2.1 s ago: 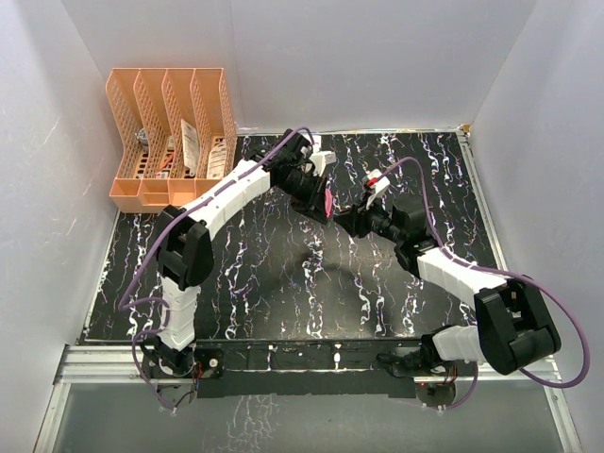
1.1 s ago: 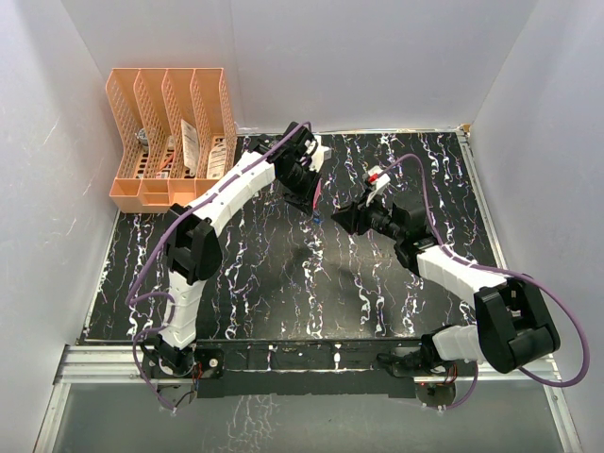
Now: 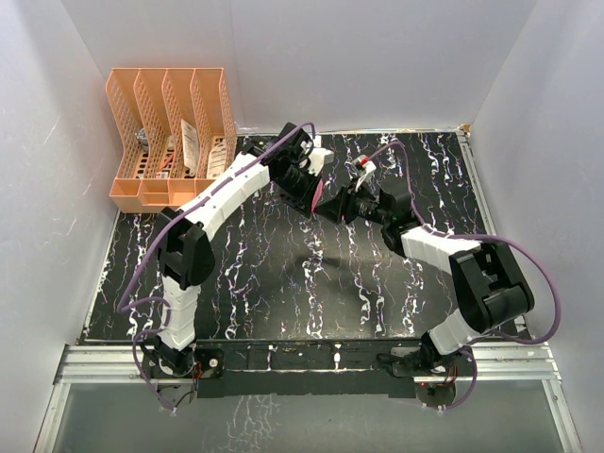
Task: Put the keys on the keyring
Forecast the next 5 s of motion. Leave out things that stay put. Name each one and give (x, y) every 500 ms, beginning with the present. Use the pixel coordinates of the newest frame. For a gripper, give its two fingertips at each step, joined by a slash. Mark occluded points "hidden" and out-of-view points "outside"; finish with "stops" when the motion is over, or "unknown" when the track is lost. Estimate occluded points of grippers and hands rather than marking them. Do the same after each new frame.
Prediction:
robot's left gripper: (308, 216)/(309, 217) (307, 215)/(308, 215) (310, 203)/(311, 203) (315, 200)/(317, 200) (307, 197)/(308, 197) (314, 185)/(315, 184) (316, 192)/(317, 191) (315, 200)/(316, 199) stops
robot's right gripper: (315, 208)/(321, 204) (313, 200)/(319, 199) (318, 209)/(325, 203) (318, 220)/(327, 212) (321, 220)/(328, 213) (318, 218)/(326, 209) (317, 216)/(323, 208) (319, 213)/(324, 206) (318, 210)/(322, 204) stops

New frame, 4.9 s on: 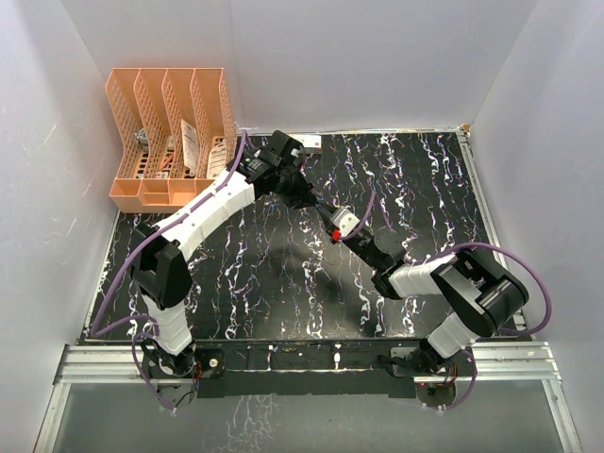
keyring with pink strap: hidden hidden hidden hidden hidden (306, 181) (309, 173) (314, 170) (314, 170) (315, 178) (317, 183)
robot's left gripper: (316, 204)/(318, 203) (317, 203)/(319, 202) (318, 203)/(319, 201) (317, 206)/(324, 199) (297, 197)/(308, 188) (276, 191)/(294, 182) (278, 196)/(302, 186) (277, 180)/(300, 183) (299, 187)/(320, 203) (303, 182)/(322, 199) (312, 186)/(326, 200)
robot's right gripper: (317, 207)/(320, 203) (319, 204)/(321, 202) (320, 204)/(321, 202) (320, 203)/(322, 202) (326, 197)/(327, 196) (322, 182)/(324, 180) (318, 182)/(320, 181) (328, 171)/(329, 171) (322, 170)/(324, 170) (323, 177)/(324, 177) (324, 183)/(325, 183)

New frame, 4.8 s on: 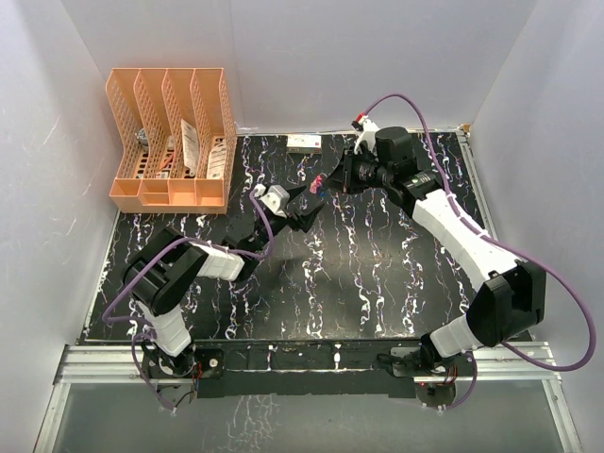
keyring with pink strap: (315, 184) (320, 181) (322, 184) (317, 177) (324, 181) (335, 190) (332, 197) (327, 201) (316, 205) stops
blue-headed key: (322, 193) (323, 192) hidden hidden hidden hidden hidden (326, 210) (313, 222) (309, 224) (307, 220)
robot's left gripper: (307, 187)/(324, 202) (318, 185)/(327, 194) (321, 188)/(323, 190) (317, 183)/(318, 185) (315, 183)/(317, 185) (308, 180)/(315, 185) (293, 174)/(310, 187) (308, 196)/(316, 209) (310, 199)/(317, 211) (307, 197)/(314, 207) (312, 203)/(313, 204)
robot's right gripper: (323, 183)/(325, 183) (323, 184)/(325, 184) (323, 184)/(325, 184) (325, 189)/(326, 188) (330, 195)/(332, 194) (335, 201)/(336, 201) (337, 206)/(338, 206) (329, 211)/(331, 210) (318, 216)/(319, 215) (314, 218)/(315, 218) (312, 218)/(314, 218)

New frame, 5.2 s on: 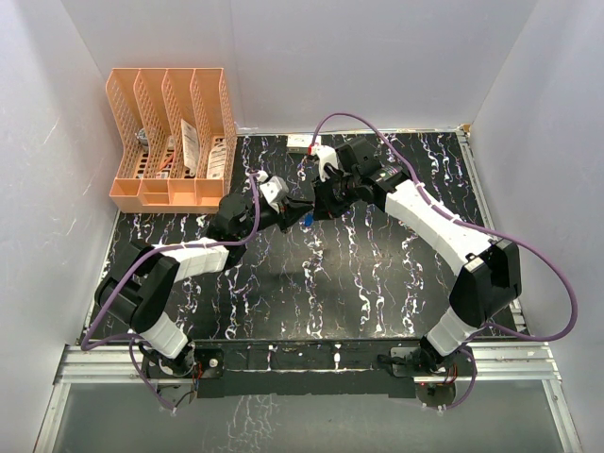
keyring with pink strap: hidden (309, 196) (310, 188) (305, 180) (302, 183) (302, 180) (304, 185) (304, 182) (304, 180) (304, 177) (309, 175)
blue-headed key: (308, 220) (304, 208) (302, 200) (297, 193) (297, 195) (301, 194) (302, 194) (303, 192) (303, 190) (306, 187) (318, 182)
robot's left gripper: (312, 203)/(313, 204) (304, 192)/(305, 193) (299, 183)/(300, 183) (294, 176)/(294, 175) (293, 178)/(294, 178) (297, 177)/(297, 177) (298, 178)/(299, 177) (297, 177)/(298, 176) (297, 176)/(298, 176) (287, 181)/(302, 171) (295, 183)/(310, 186)
robot's right gripper: (313, 218)/(314, 217) (309, 210)/(315, 206) (311, 195)/(319, 190) (306, 187)/(314, 183) (305, 179)/(311, 177) (301, 180)/(306, 179) (301, 175)/(304, 174) (300, 175)/(303, 174) (301, 175)/(302, 174) (306, 168)/(307, 168) (316, 164)/(318, 164)

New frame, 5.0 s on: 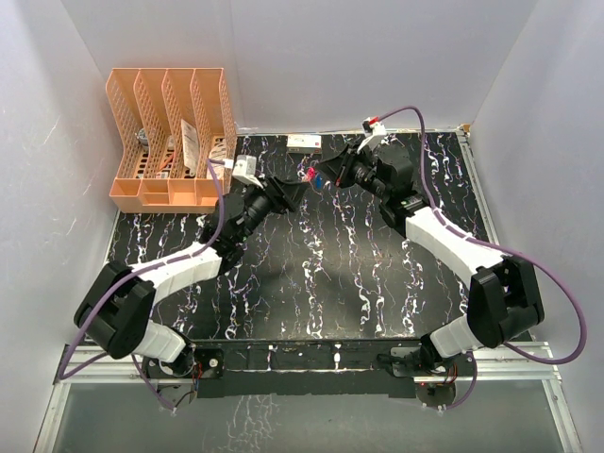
keyring with pink strap: (309, 175) (309, 176) (310, 177) (310, 178) (312, 182) (318, 185) (317, 185) (315, 184) (317, 185) (322, 186) (328, 184)
blue-headed key: (318, 182) (315, 184) (315, 185) (318, 185) (319, 191) (316, 188) (314, 187) (313, 186) (314, 189) (318, 193) (322, 195)
robot's left gripper: (294, 181)/(309, 183) (311, 190)/(327, 199) (309, 184)/(323, 192) (308, 185)/(323, 193) (312, 184)/(326, 191) (317, 185)/(322, 187) (311, 183)/(314, 184) (310, 182)/(313, 183) (313, 189)/(315, 190) (318, 198)/(320, 199) (319, 194)/(322, 196)
robot's right gripper: (316, 164)/(318, 164) (316, 163)/(317, 163) (316, 162)/(318, 162) (317, 165)/(318, 165) (317, 170)/(319, 170) (317, 172)/(318, 171) (319, 176)/(320, 176) (321, 176)/(322, 176) (322, 180)/(324, 179) (329, 189)/(330, 189) (331, 195)/(333, 195)

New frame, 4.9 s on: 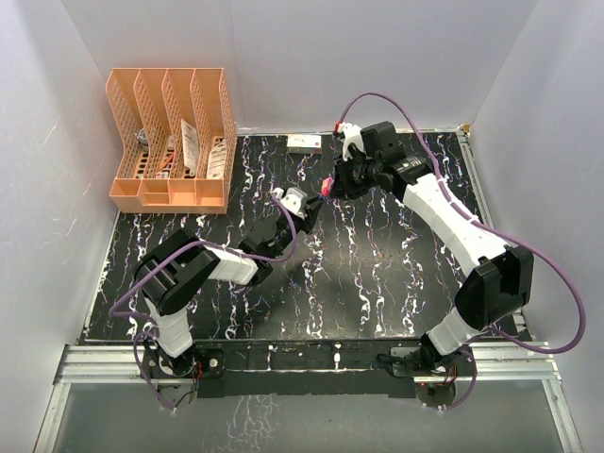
keyring with pink strap: (327, 186) (328, 188) (340, 208) (339, 210) (338, 211) (335, 211) (332, 211) (331, 210) (332, 212) (330, 217) (330, 218)
blue-headed key: (322, 196) (322, 193) (325, 197) (325, 203) (326, 209) (325, 213) (322, 215) (321, 216) (321, 217) (321, 222) (321, 223)
robot's left gripper: (319, 196)/(322, 198) (321, 193)/(323, 195) (324, 198)/(326, 200) (321, 199)/(327, 204) (308, 197)/(322, 206) (307, 200)/(316, 207) (315, 200)/(322, 210) (320, 206)/(324, 211) (312, 201)/(318, 208) (312, 201)/(318, 208) (312, 207)/(318, 216)
robot's right gripper: (331, 195)/(332, 194) (331, 196)/(333, 195) (333, 200)/(334, 199) (331, 207)/(333, 206) (329, 203)/(331, 203) (328, 204)/(329, 204) (325, 205)/(326, 204) (322, 205)/(323, 204) (322, 209)/(323, 209) stops

